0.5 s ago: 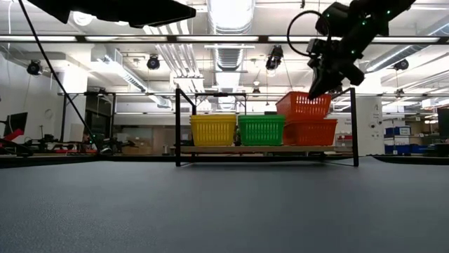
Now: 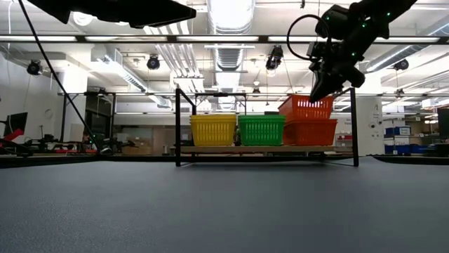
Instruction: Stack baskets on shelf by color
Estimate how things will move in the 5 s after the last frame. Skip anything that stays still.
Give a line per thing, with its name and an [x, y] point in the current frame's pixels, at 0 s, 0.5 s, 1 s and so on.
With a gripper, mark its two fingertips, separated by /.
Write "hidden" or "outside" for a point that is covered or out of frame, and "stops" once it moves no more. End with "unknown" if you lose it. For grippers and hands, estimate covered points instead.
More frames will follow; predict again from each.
orange plastic basket: [306, 110] [308, 112] [310, 115] [310, 121] [310, 128] stops
robot's left gripper: [193, 12]/[189, 11] [193, 12]/[189, 11] [193, 12]/[189, 11] [193, 12]/[189, 11] [193, 12]/[189, 11] [193, 12]/[189, 11] [193, 12]/[189, 12] [193, 13]/[189, 13] [189, 20]/[184, 20] [135, 32]/[134, 32] [115, 40]/[115, 40]
robot's right gripper: [309, 101]/[309, 101] [309, 102]/[309, 102] [311, 103]/[309, 102] [308, 88]/[306, 88] [284, 64]/[284, 65] [254, 94]/[254, 94] [250, 111]/[250, 111] [258, 119]/[258, 119] [248, 91]/[248, 91] [276, 39]/[276, 39] [306, 42]/[306, 42]

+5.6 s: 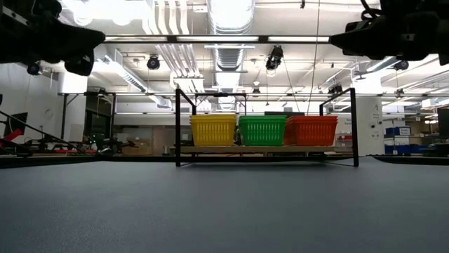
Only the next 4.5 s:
robot's left gripper: [104, 42]/[104, 42] [102, 43]/[102, 43] [104, 51]/[104, 51] [105, 54]/[105, 54] [105, 55]/[105, 55] [105, 57]/[105, 57] [106, 62]/[106, 62] [106, 66]/[106, 66] stops
robot's right gripper: [329, 38]/[329, 38] [343, 37]/[343, 37] [355, 24]/[355, 24] [356, 88]/[356, 88] [356, 73]/[356, 73] [352, 78]/[352, 78] [351, 81]/[351, 81] stops

